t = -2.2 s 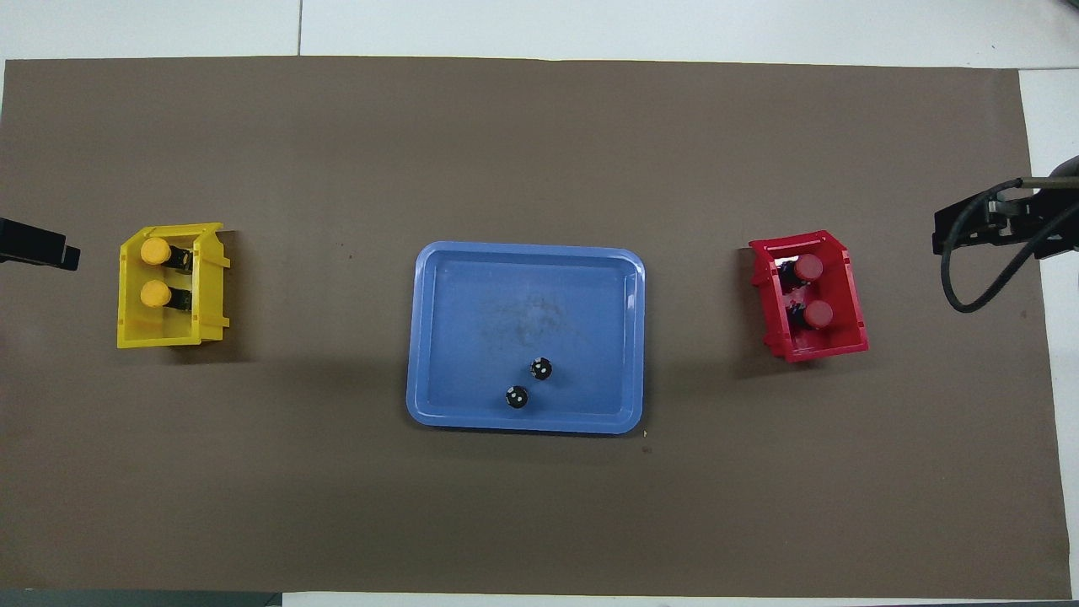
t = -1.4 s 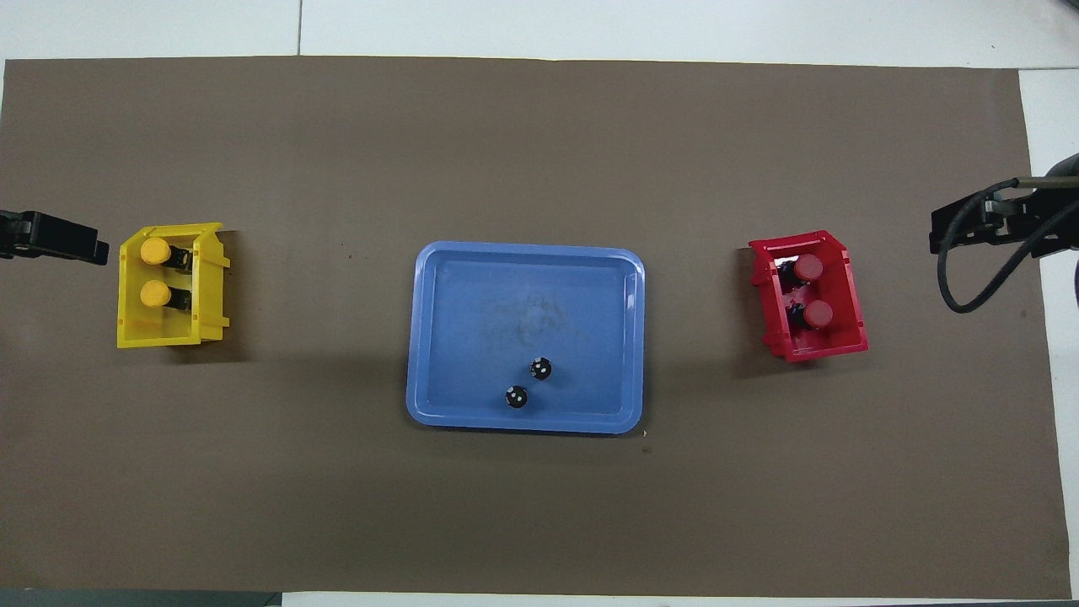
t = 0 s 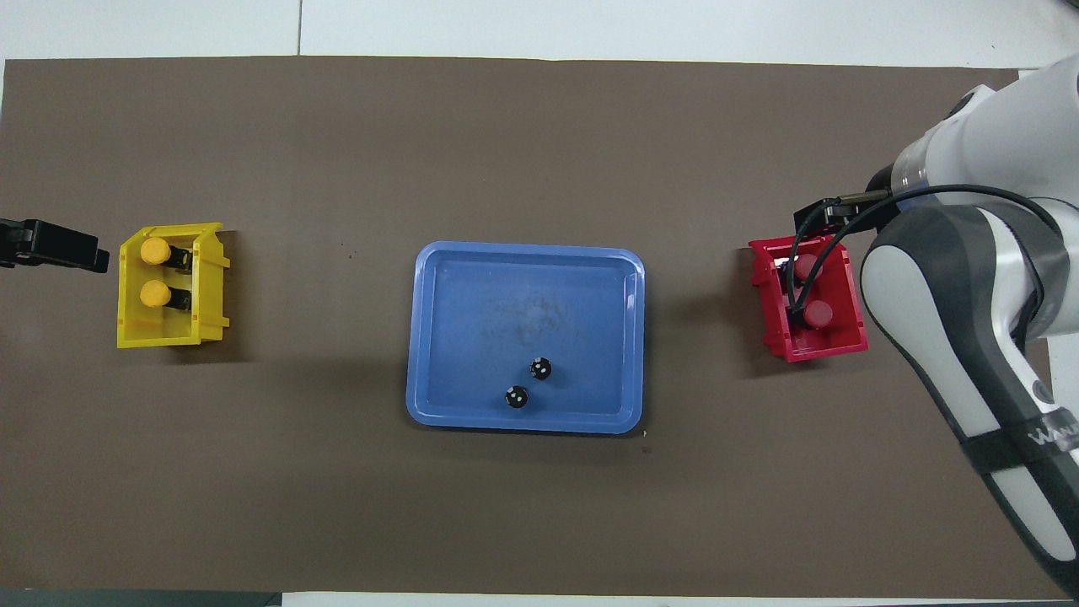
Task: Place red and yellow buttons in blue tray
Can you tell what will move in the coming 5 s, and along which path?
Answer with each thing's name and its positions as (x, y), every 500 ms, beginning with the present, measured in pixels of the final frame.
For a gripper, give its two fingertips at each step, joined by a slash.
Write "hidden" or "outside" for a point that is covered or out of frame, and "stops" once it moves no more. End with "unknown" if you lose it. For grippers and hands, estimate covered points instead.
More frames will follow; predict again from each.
red button: (803, 270) (803, 270) (803, 270) (803, 270) (804, 269) (726, 255) (664, 244) hidden hidden (536, 310) (536, 310)
robot's left gripper: (97, 260)/(9, 256) (108, 278)/(22, 275) (109, 282)/(24, 278) (109, 282)/(24, 278) (109, 282)/(24, 279) (109, 282)/(24, 278) (107, 281)/(22, 279) (77, 264)/outside (126, 232)/(76, 234) (155, 229)/(111, 232) (174, 240)/(130, 243)
robot's right gripper: (878, 225)/(806, 231) (845, 252)/(794, 255) (838, 257)/(791, 259) (828, 262)/(786, 263) (818, 263)/(792, 264) (810, 228)/(779, 228) (591, 272)/(563, 267) (550, 305)/(523, 300) (570, 302)/(522, 294) (754, 243)/(689, 236) (848, 288)/(793, 291)

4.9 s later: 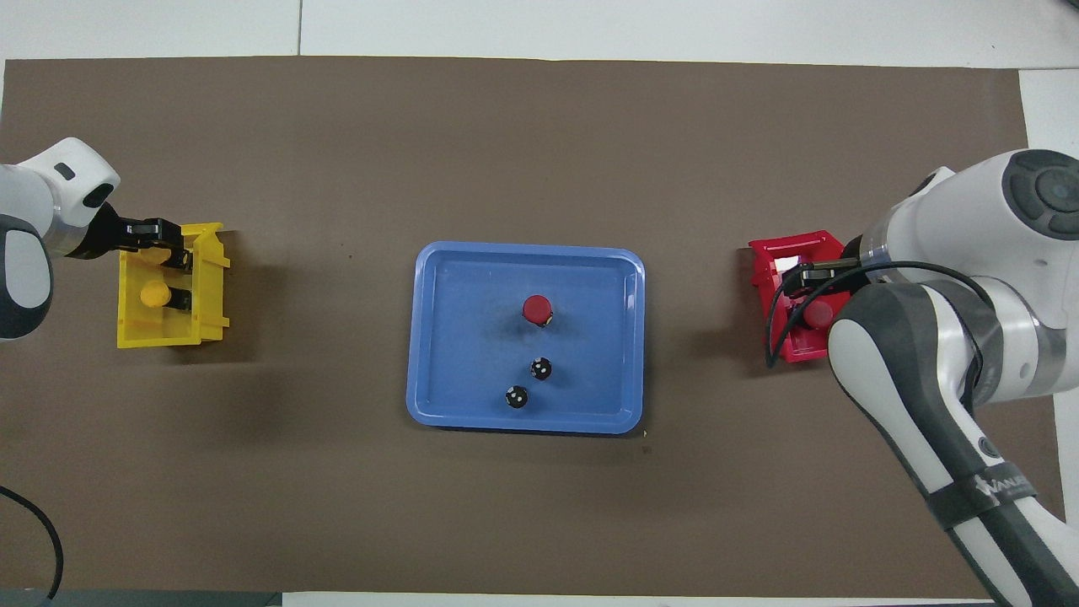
red button: (811, 314) (811, 314) (811, 314) (811, 314) (801, 298) (780, 266) (759, 271) hidden hidden hidden (595, 320)
yellow button: (164, 255) (164, 255) (155, 238) (303, 252) (448, 284) (478, 298) stops
robot's left gripper: (175, 240)/(131, 242) (169, 243)/(141, 245) (134, 226)/(104, 228) (350, 232)/(318, 237) (462, 268)/(434, 275) (485, 283)/(458, 290) (497, 283)/(445, 298) (373, 259)/(305, 278) (189, 250)/(118, 253) (164, 261)/(107, 262) (158, 282)/(115, 282)
robot's right gripper: (850, 286)/(793, 289) (845, 299)/(797, 304) (843, 307)/(799, 312) (834, 315)/(804, 318) (853, 296)/(825, 300) (825, 252)/(792, 254) (737, 251)/(706, 248) (654, 282)/(625, 278) (615, 317)/(588, 315) (619, 322)/(586, 319) (718, 265)/(648, 250)

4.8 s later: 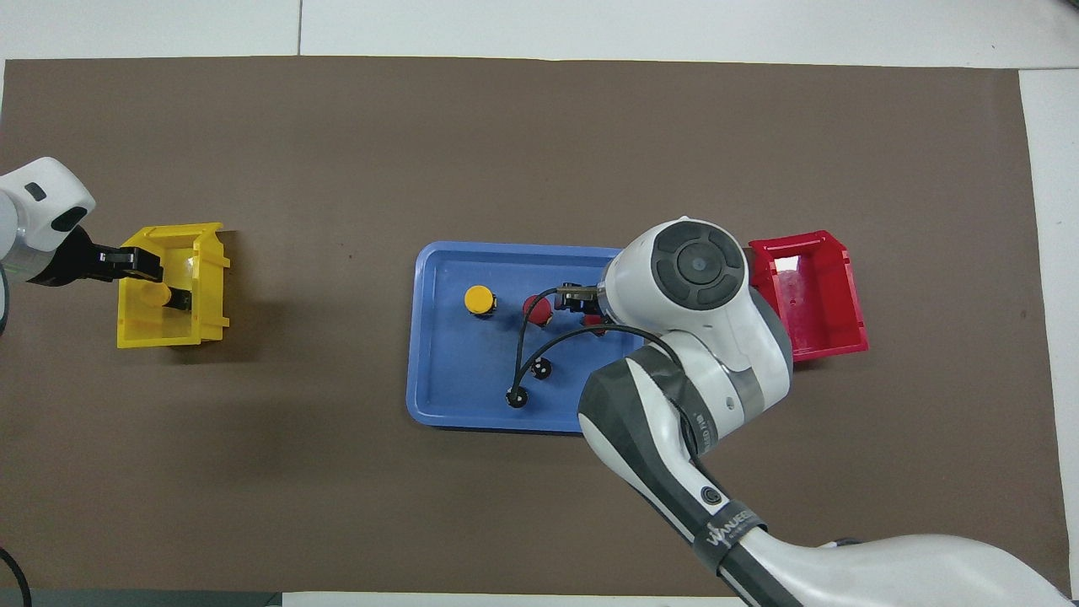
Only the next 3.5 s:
yellow button: (164, 295) (164, 295) (163, 295) (154, 289) (299, 281) (420, 279) (432, 297) (440, 309)
robot's left gripper: (154, 272)/(107, 273) (166, 285)/(123, 285) (171, 288)/(142, 288) (151, 275)/(121, 274) (315, 246)/(283, 250) (432, 263)/(405, 268) (451, 295)/(424, 299) (457, 292)/(404, 300)
robot's right gripper: (638, 308)/(580, 302) (858, 238)/(777, 218) (1039, 285)/(942, 272) (1061, 299)/(967, 288) stops

